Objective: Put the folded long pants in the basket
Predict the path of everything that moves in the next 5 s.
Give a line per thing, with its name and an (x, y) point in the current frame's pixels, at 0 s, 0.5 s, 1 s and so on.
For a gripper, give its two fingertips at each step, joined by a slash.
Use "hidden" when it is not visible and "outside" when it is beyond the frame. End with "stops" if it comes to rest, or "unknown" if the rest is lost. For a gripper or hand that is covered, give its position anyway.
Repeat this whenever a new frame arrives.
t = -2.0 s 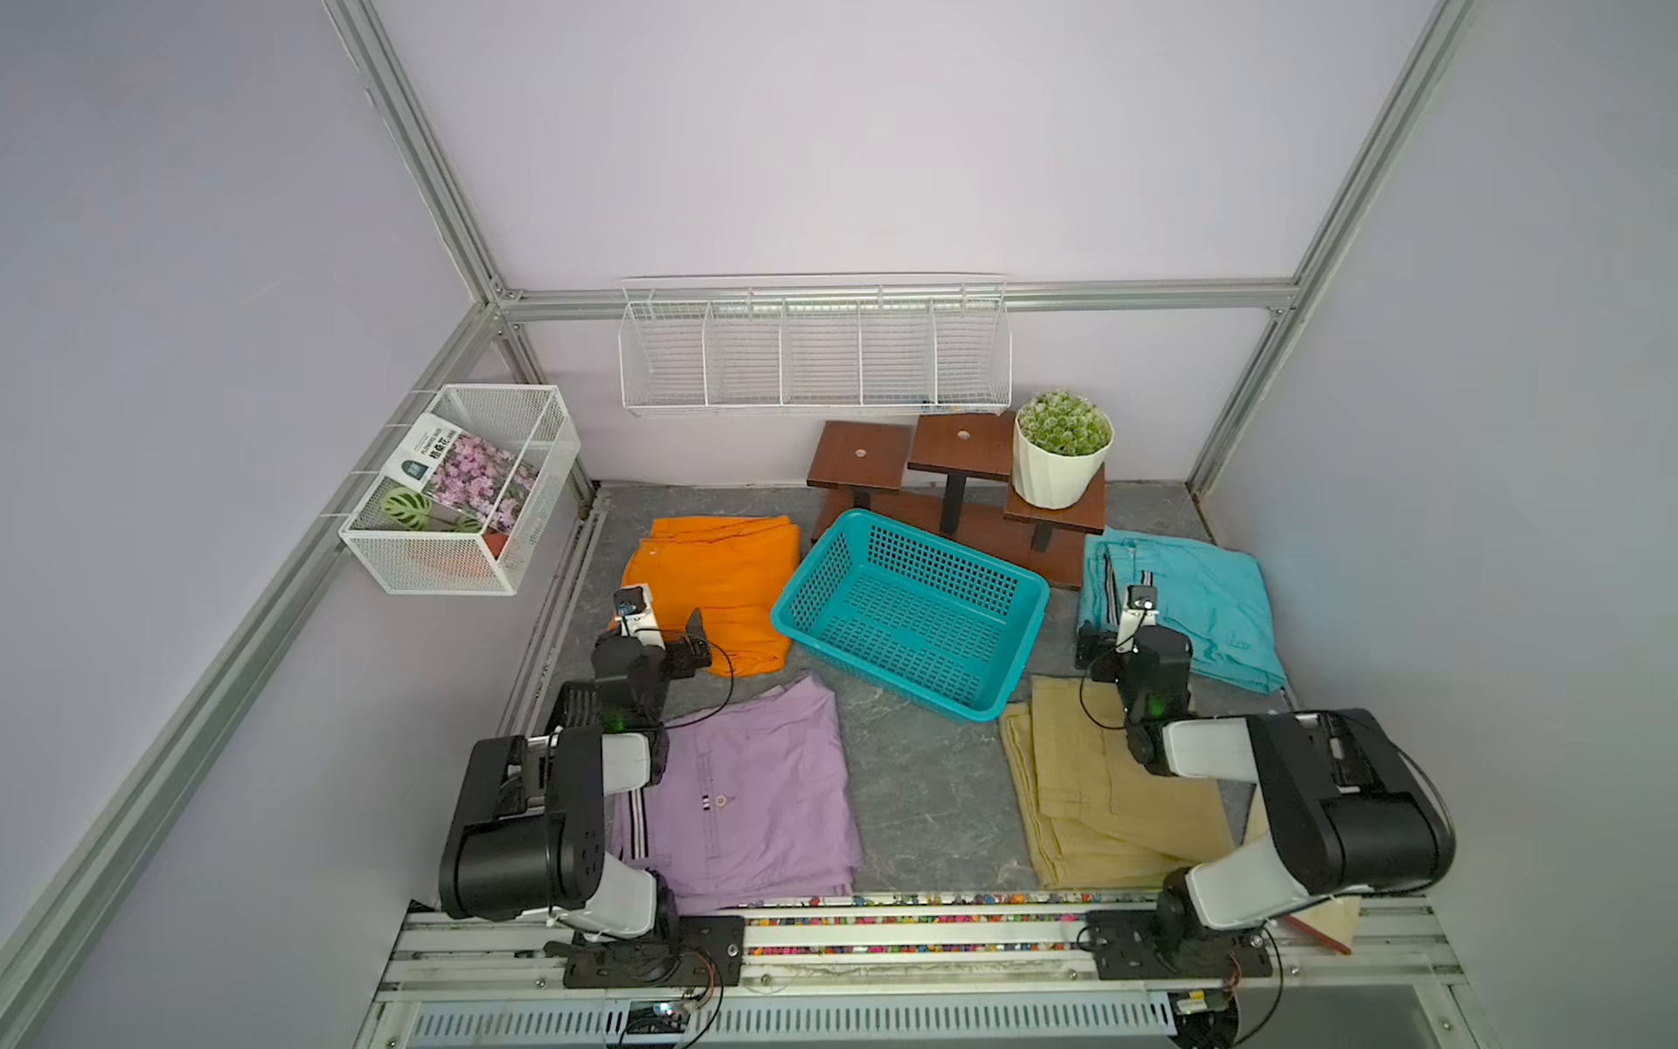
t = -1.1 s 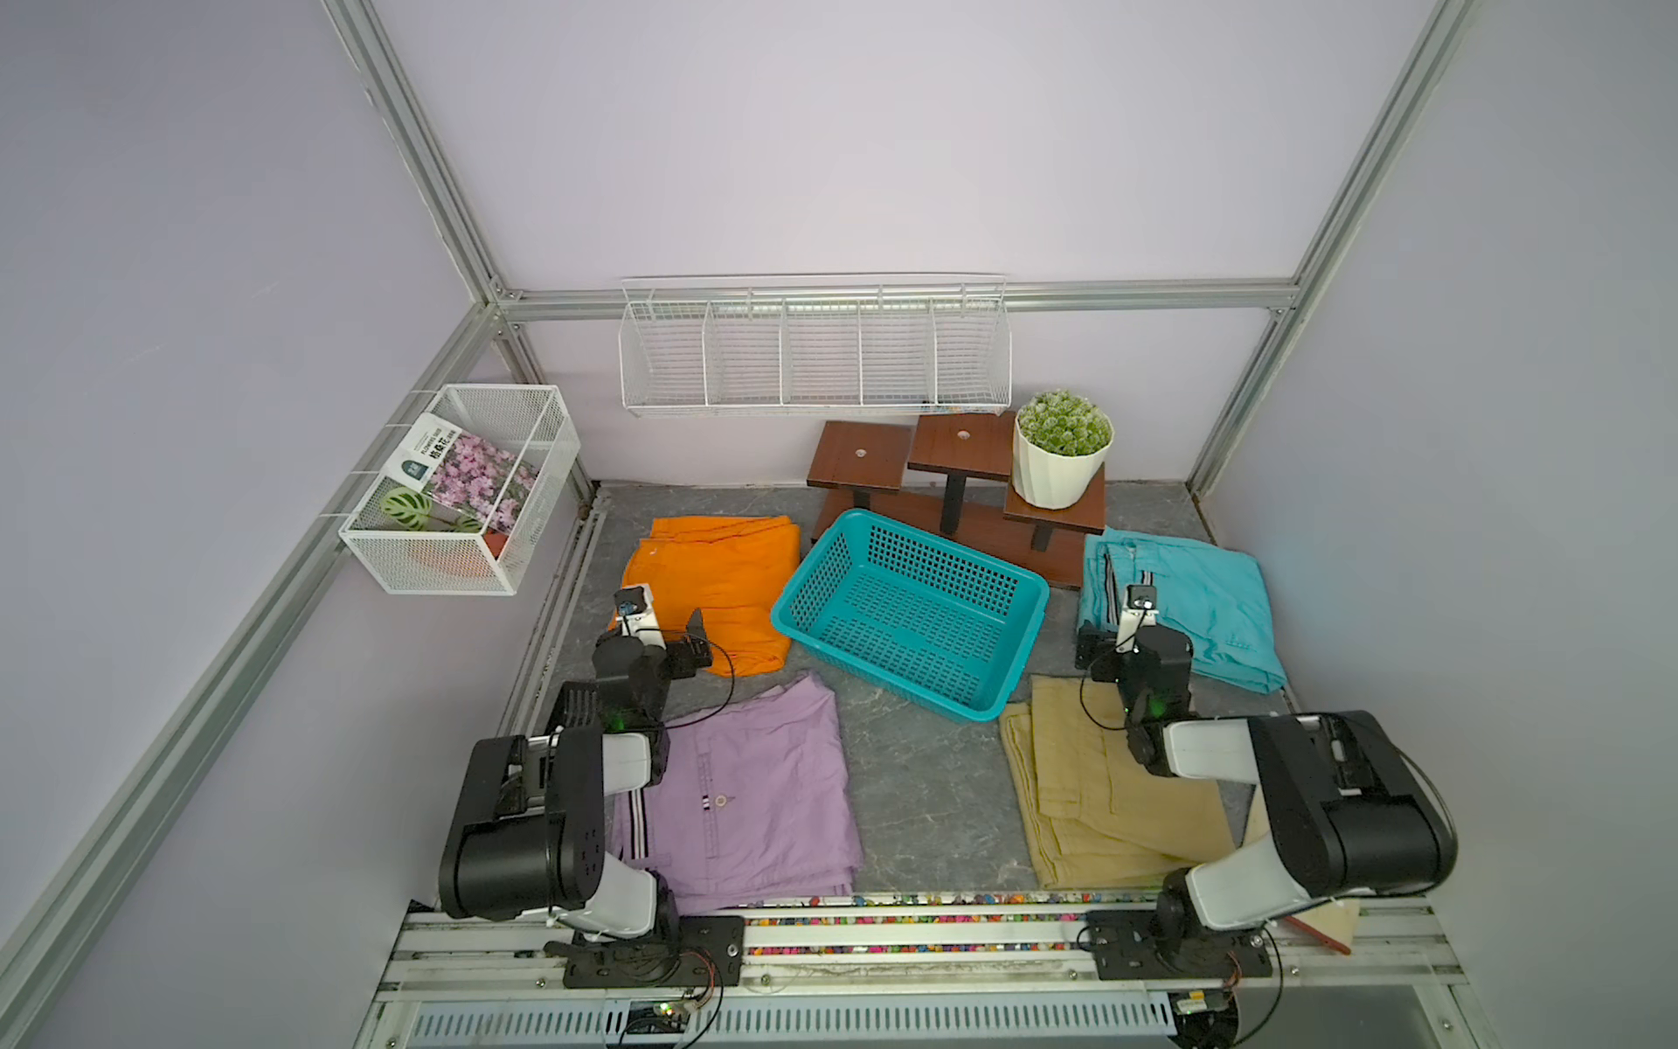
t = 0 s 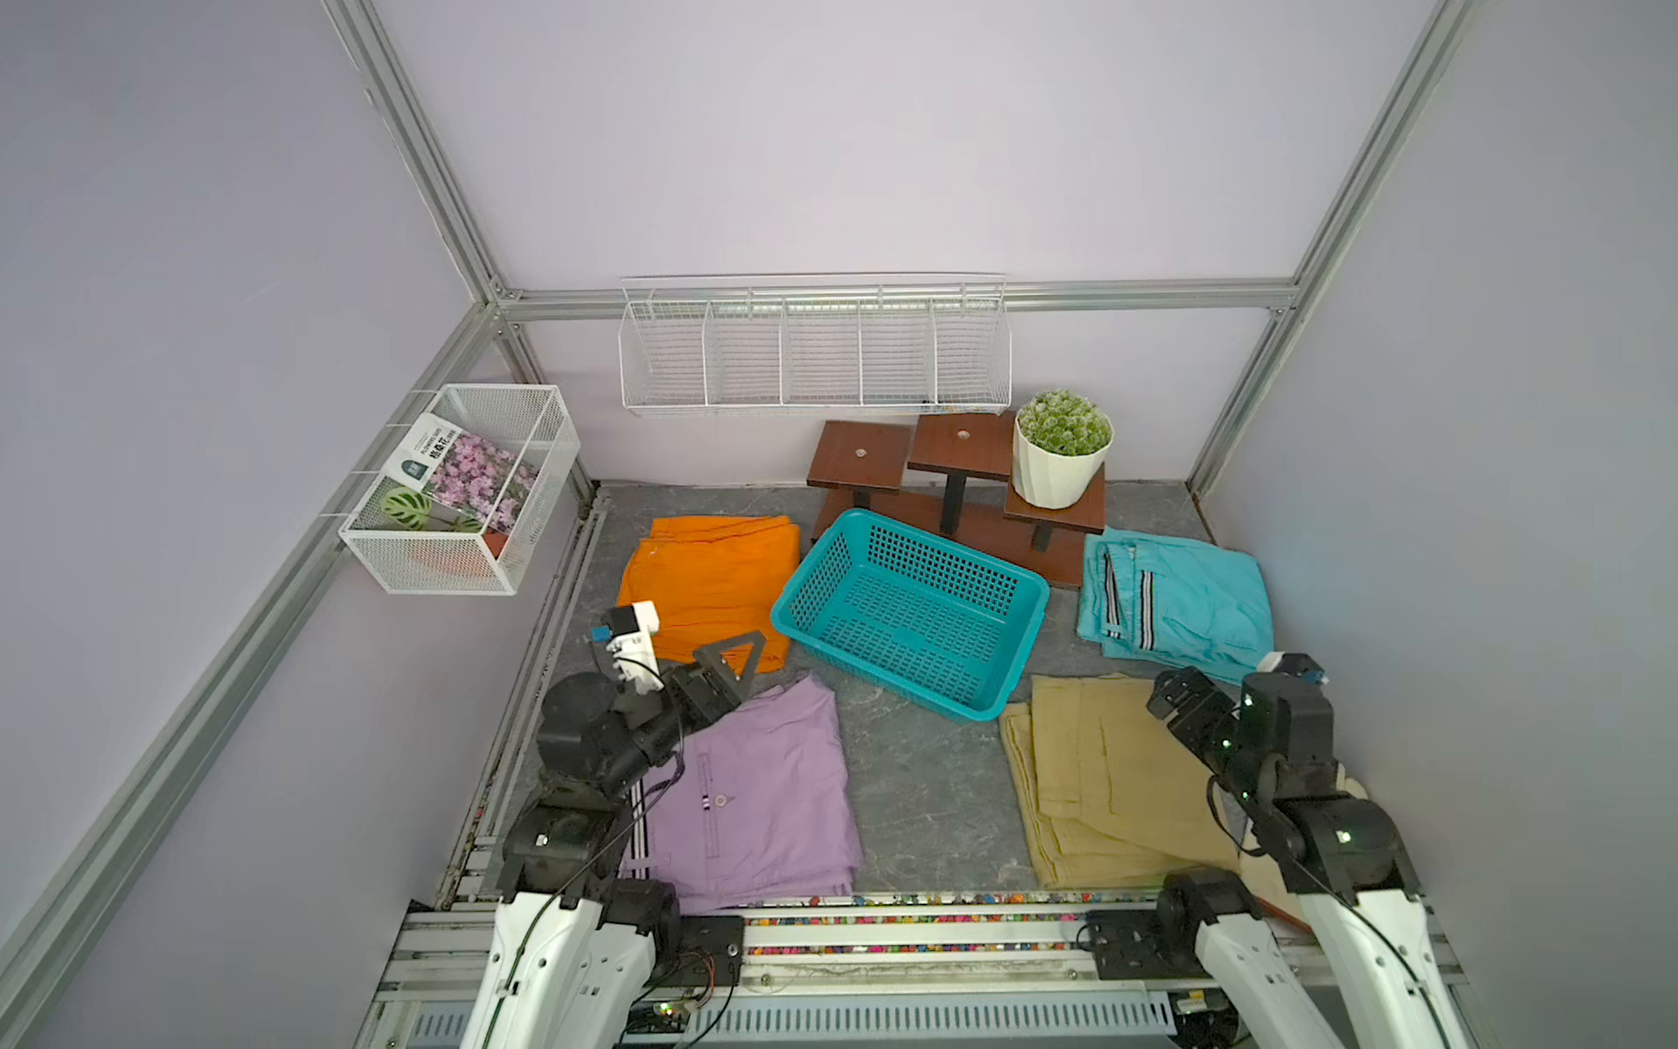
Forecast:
robot's left gripper: (722, 657)/(757, 634) (889, 797)/(933, 788) (1020, 818)/(1072, 804) (1038, 814)/(1092, 797) (1017, 799)/(1073, 777) (1033, 789)/(1084, 768) (1046, 788)/(1050, 786) (1094, 750)/(1100, 750) (1071, 721)/(1076, 722) (1065, 717)/(1070, 718) (1072, 707)/(1078, 708)
robot's right gripper: (1165, 674)/(1216, 725) (1155, 715)/(1200, 772) (1202, 718)/(1245, 783) (1181, 740)/(1213, 805) (1185, 732)/(1216, 795) (1201, 726)/(1237, 789) (1199, 712)/(1233, 773) (1205, 712)/(1239, 775) (1173, 722)/(1197, 785) (1161, 736)/(1177, 776) (1164, 744)/(1165, 746)

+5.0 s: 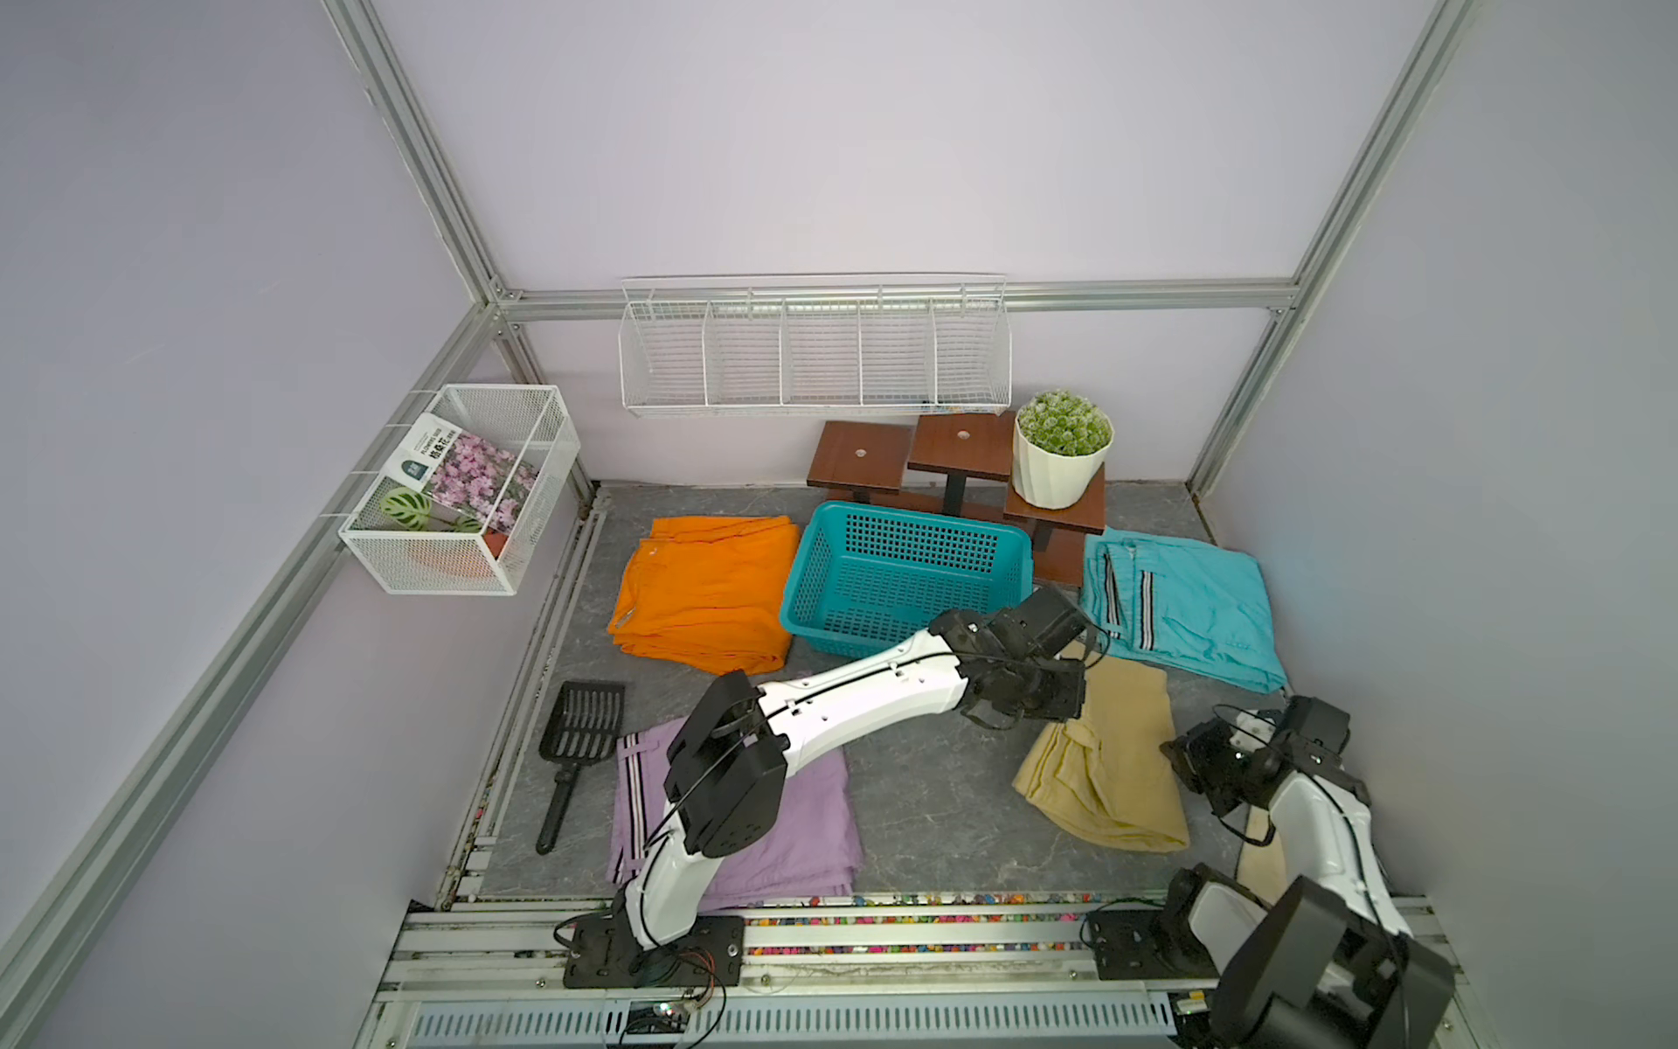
folded khaki pants: (1106, 755) (1127, 695) (1009, 626) (924, 579) (921, 589) (931, 640) (941, 661) (952, 661) (947, 653) (934, 646) (931, 645)
teal plastic basket: (907, 585) (907, 585) (907, 585) (907, 585) (914, 602) (931, 640) (939, 653) (941, 648) stops
robot's left gripper: (1072, 707)/(1078, 708) (1103, 646)/(1109, 646) (922, 572)/(927, 571) (856, 541)/(860, 539) (853, 547)/(857, 546) (851, 636)/(855, 635) (863, 645)/(866, 644) (876, 633)/(879, 632) (880, 617)/(883, 615) (844, 613)/(884, 599) (816, 581)/(864, 568)
robot's right gripper: (1164, 743)/(1165, 746) (1193, 680)/(1194, 683) (1084, 598)/(1085, 599) (1009, 561)/(1010, 562) (982, 571)/(983, 572) (1013, 632)/(1015, 633) (1026, 653)/(1028, 655) (1033, 667)/(1035, 668) (1025, 665)/(1028, 665) (1038, 648)/(1064, 654) (981, 652)/(1019, 655)

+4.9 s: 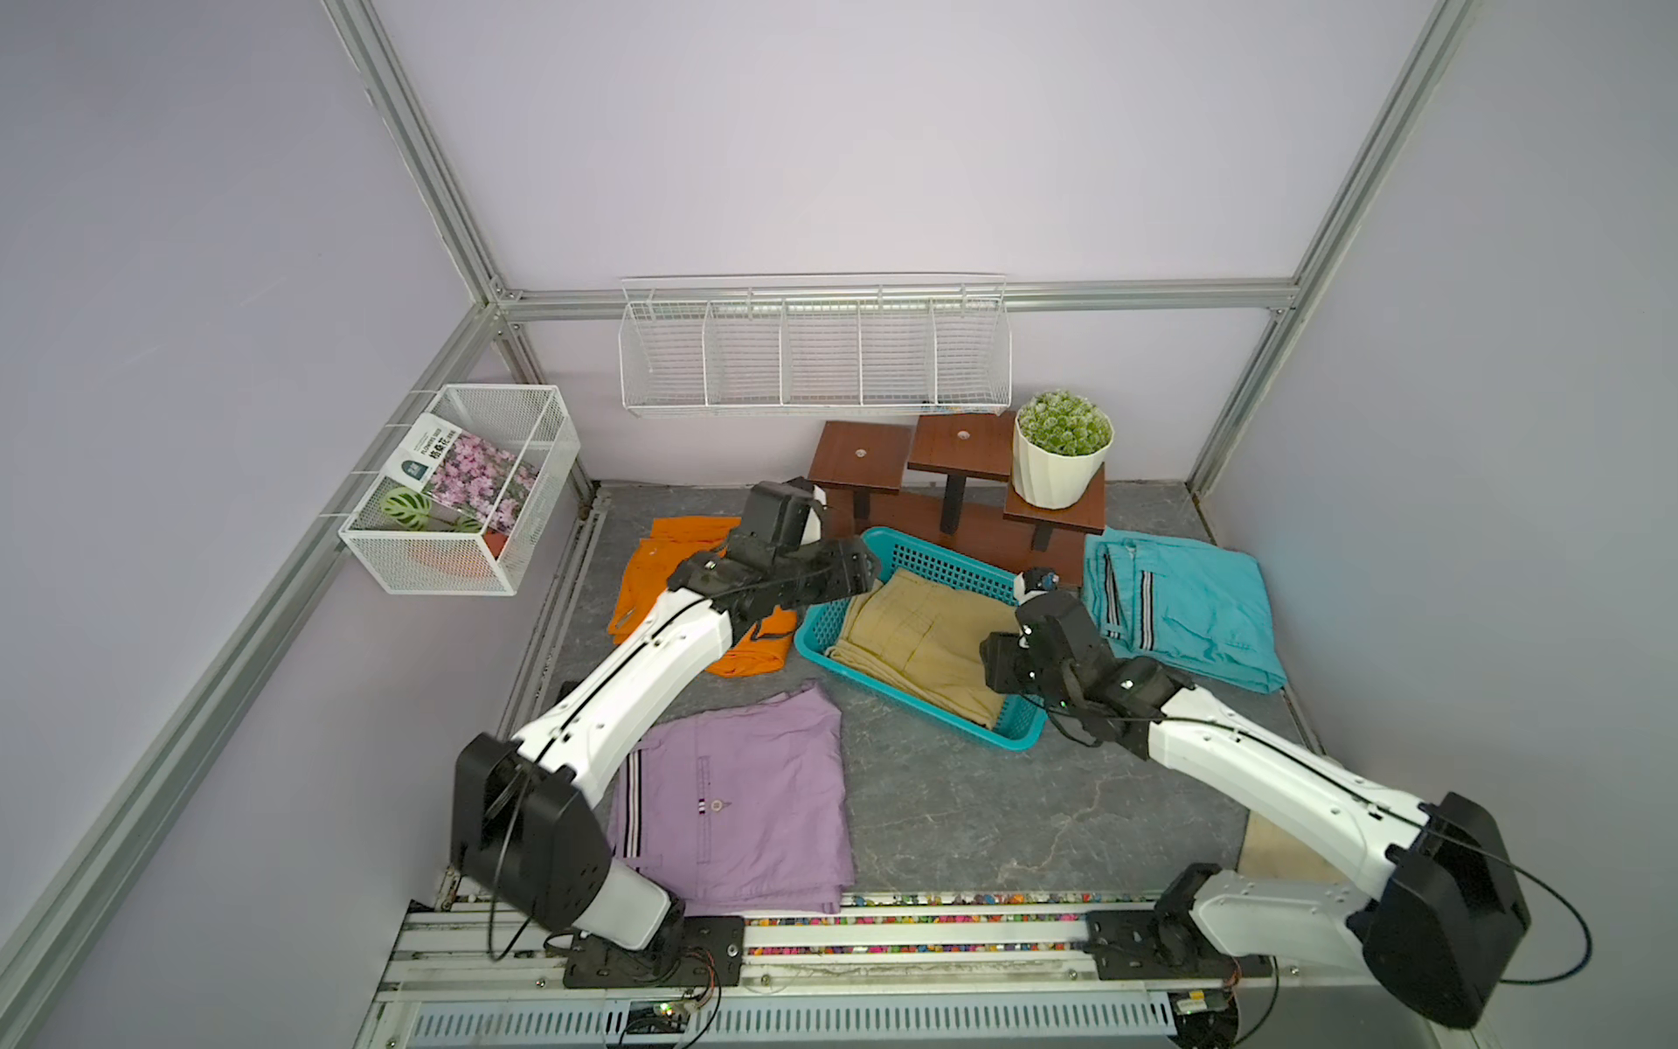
folded khaki pants: (931, 645) (931, 645) (953, 659) (976, 668) (985, 666) stops
folded purple pants: (737, 805) (737, 805) (737, 805) (737, 805) (737, 805) (737, 805) (737, 805) (737, 805) (737, 805) (744, 803) (781, 788)
teal plastic basket: (936, 637) (936, 637) (958, 651) (981, 661) (991, 661) stops
robot's left gripper: (834, 577)/(878, 565) (754, 620)/(796, 598) (704, 682)/(755, 642) (695, 715)/(748, 669) (690, 729)/(744, 682) (682, 728)/(738, 681) (672, 727)/(728, 679) (667, 724)/(723, 676) (666, 724)/(722, 675) (667, 724)/(722, 675) (677, 732)/(728, 683)
robot's right gripper: (982, 643)/(1014, 646) (1034, 697)/(1085, 710) (1052, 686)/(1060, 689) (1113, 697)/(1124, 701) (1117, 700)/(1128, 704) (1098, 692)/(1144, 707) (921, 756)/(980, 727) (806, 794)/(859, 768) (783, 793)/(838, 772) (807, 783)/(811, 782) (861, 768)/(866, 768)

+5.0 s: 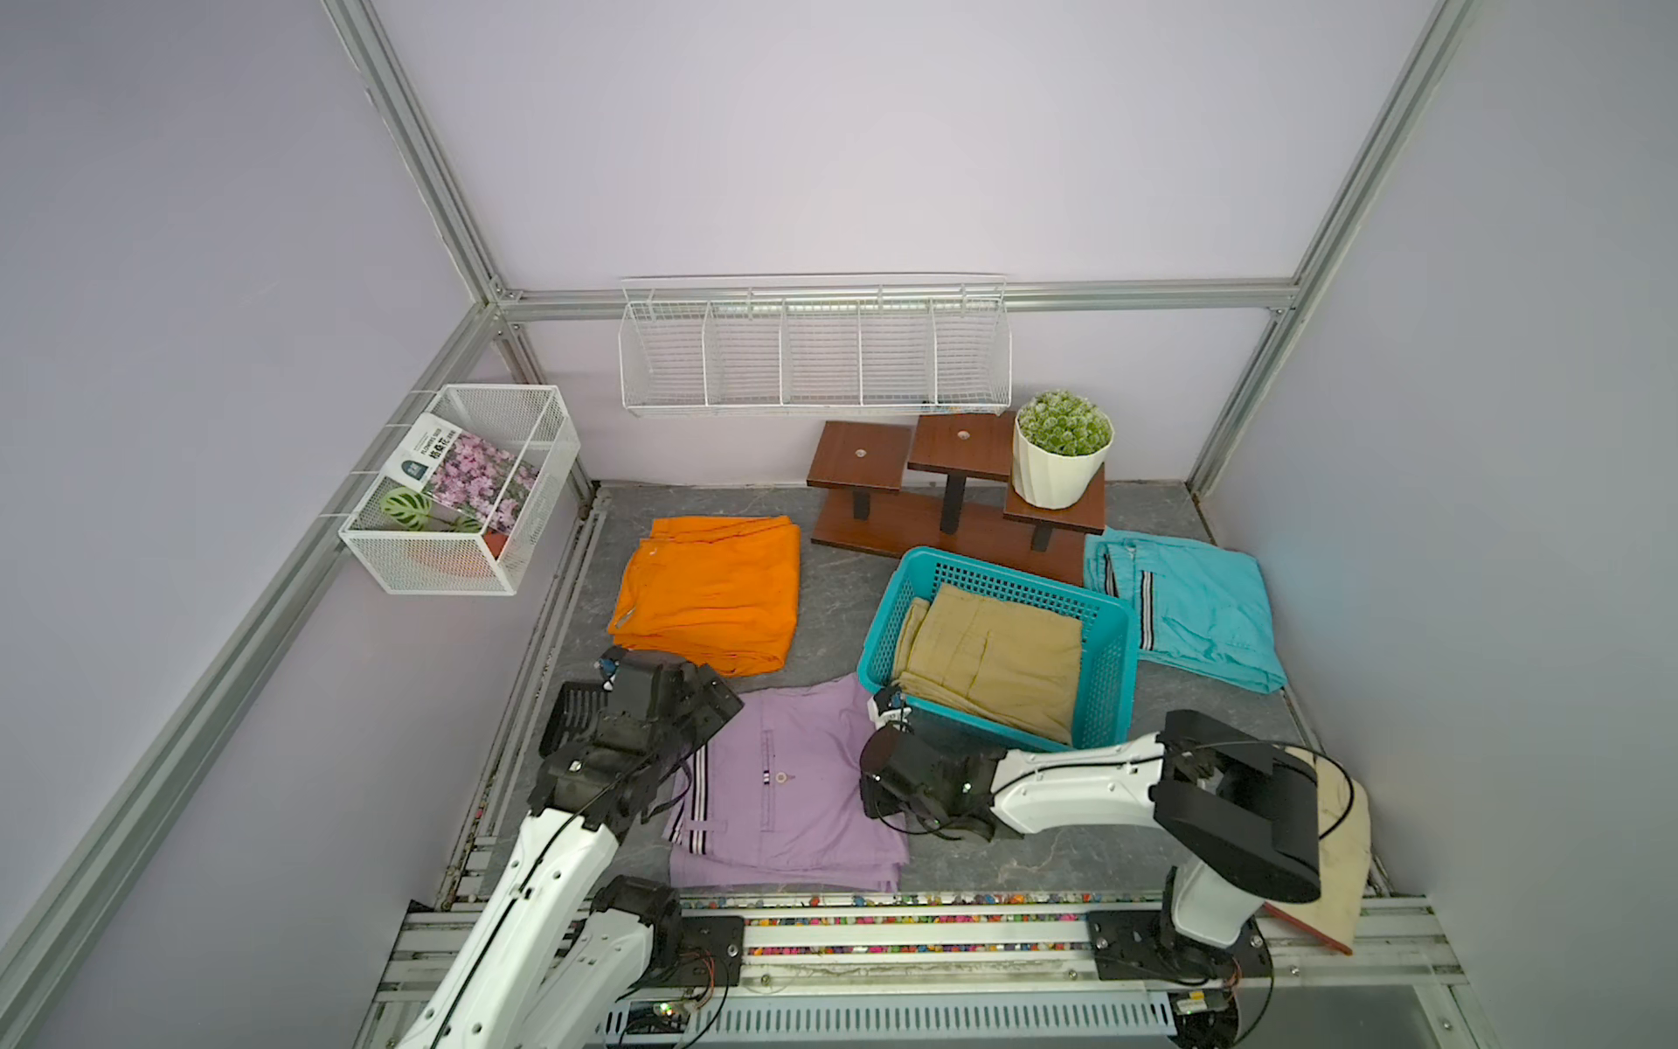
folded purple pants: (784, 787) (808, 774) (802, 768) (802, 763) (808, 755) (808, 760) (808, 751) (825, 770) (843, 766) (846, 756) (853, 749)
robot's left gripper: (677, 735)/(727, 685) (666, 783)/(713, 724) (698, 784)/(742, 730) (720, 768)/(754, 729) (755, 735)/(762, 728) (739, 746)/(743, 741) (731, 741)/(736, 737) (737, 786)/(761, 763) (743, 799)/(784, 760) (765, 783)/(804, 748) (807, 756)/(811, 753)
robot's right gripper: (862, 767)/(867, 766) (880, 753)/(884, 753) (873, 752)/(878, 751) (873, 752)/(878, 751) (875, 748)/(880, 747) (868, 743)/(873, 742) (861, 726)/(865, 724) (864, 734)/(869, 732) (889, 723)/(894, 722) stops

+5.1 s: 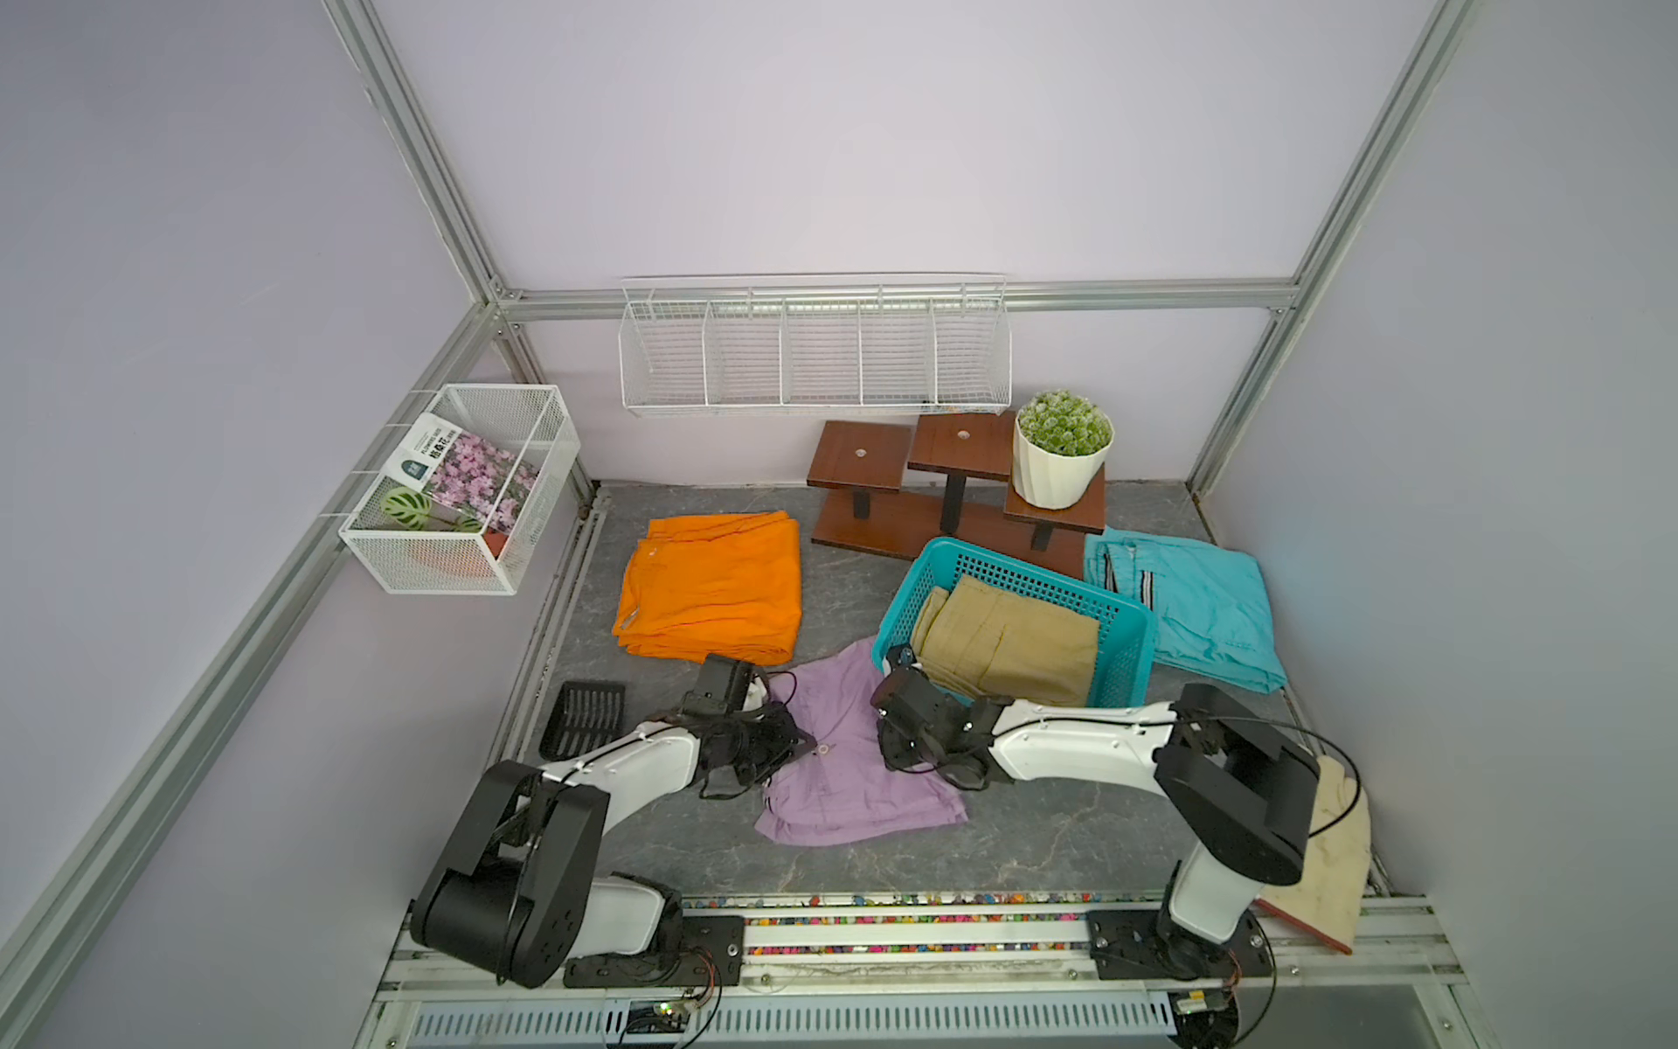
folded purple pants: (855, 747) (828, 723) (924, 658) (1004, 618) (1011, 627) (1004, 640) (1001, 645) stops
robot's left gripper: (805, 754)/(810, 750) (768, 727)/(774, 722) (854, 637)/(861, 634) (979, 573)/(985, 571) (975, 598)/(981, 596) (959, 622)/(965, 619) (959, 629)/(965, 626) (899, 588)/(957, 566) (930, 548)/(930, 548) (923, 601)/(923, 601) (912, 599)/(924, 595)
robot's right gripper: (887, 726)/(892, 725) (871, 706)/(877, 704) (972, 660)/(977, 660) (1070, 628)/(1075, 629) (1075, 639)/(1079, 641) (1058, 659)/(1062, 661) (1064, 663)/(1068, 666) (1081, 664)/(1121, 684) (1062, 615)/(1103, 629) (1071, 629)/(1105, 642) (1075, 606)/(1115, 623)

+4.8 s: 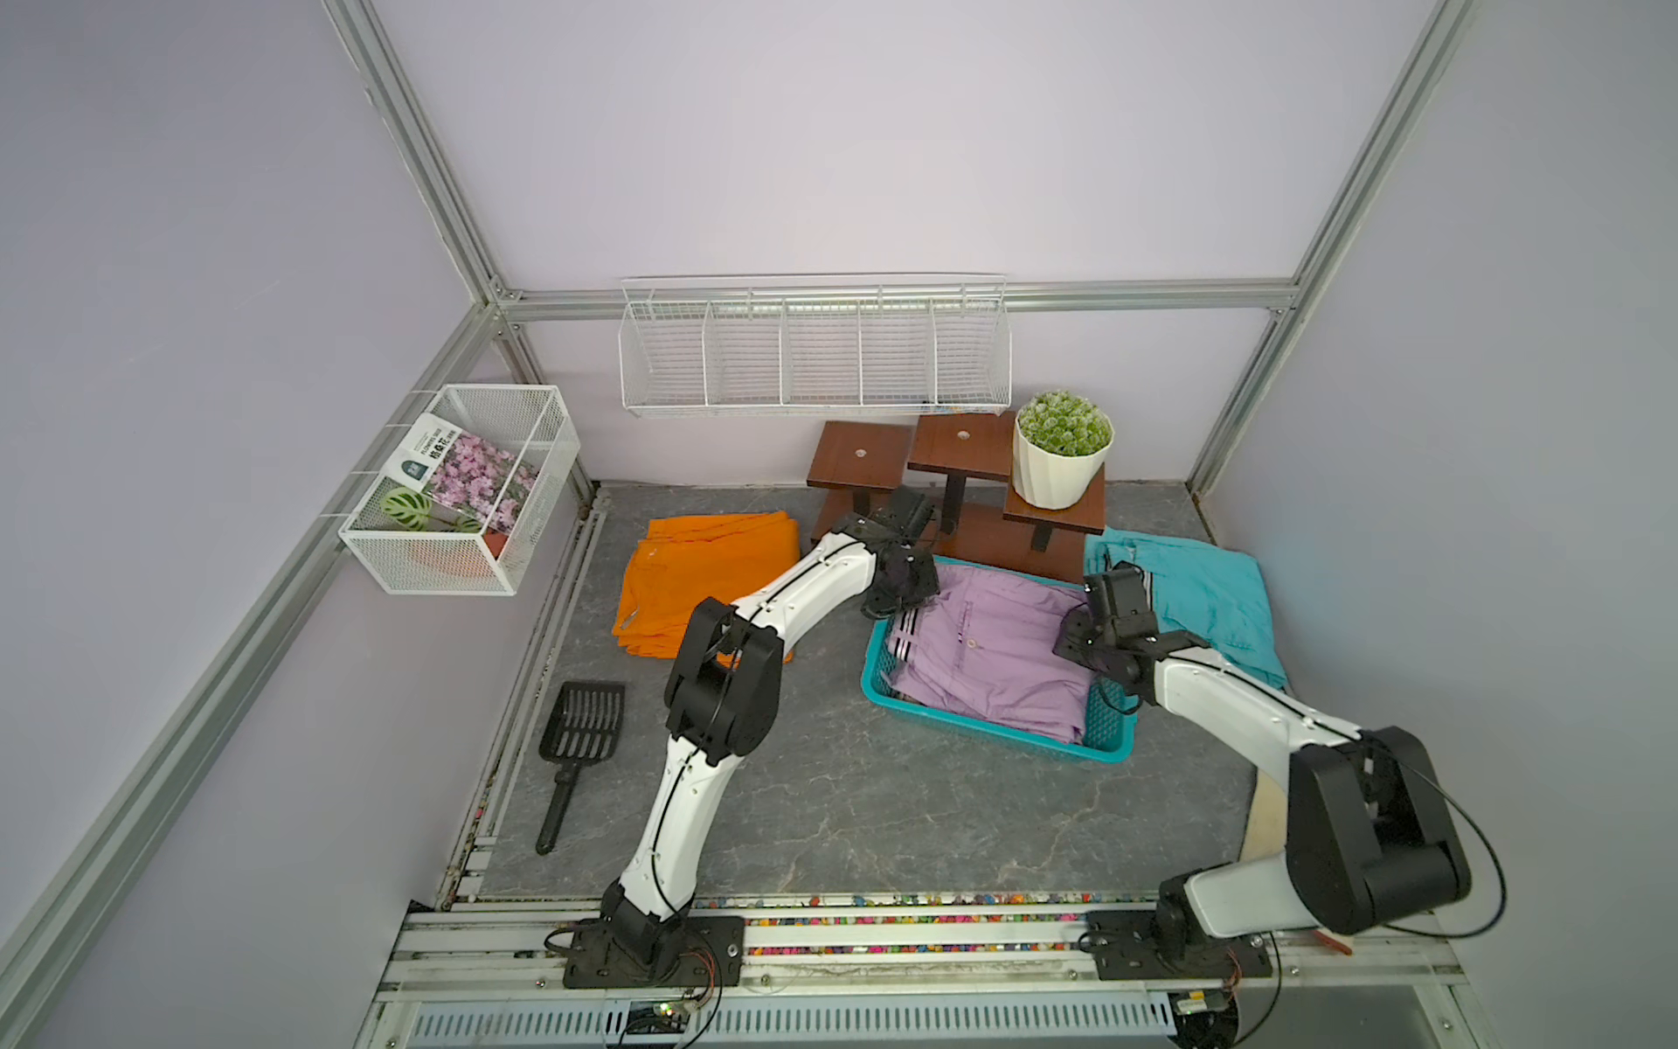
folded orange pants: (710, 590) (710, 590) (710, 590) (710, 590) (710, 590) (717, 601) (739, 659) (773, 732) (784, 745) (786, 740) (795, 731)
robot's left gripper: (922, 601)/(923, 601) (839, 550)/(891, 530) (707, 673)/(757, 632) (611, 741)/(654, 679) (630, 745)/(673, 686) (631, 742)/(673, 683) (642, 739)/(684, 682) (653, 734)/(696, 680) (668, 759)/(710, 704) (689, 764)/(725, 714) (727, 717)/(729, 714)
robot's right gripper: (1065, 624)/(1099, 639) (982, 592)/(1034, 592) (799, 724)/(851, 698) (742, 681)/(794, 673) (759, 619)/(807, 626) (772, 624)/(775, 624) (798, 700)/(803, 700) (858, 773)/(862, 772) (874, 775)/(878, 774) stops

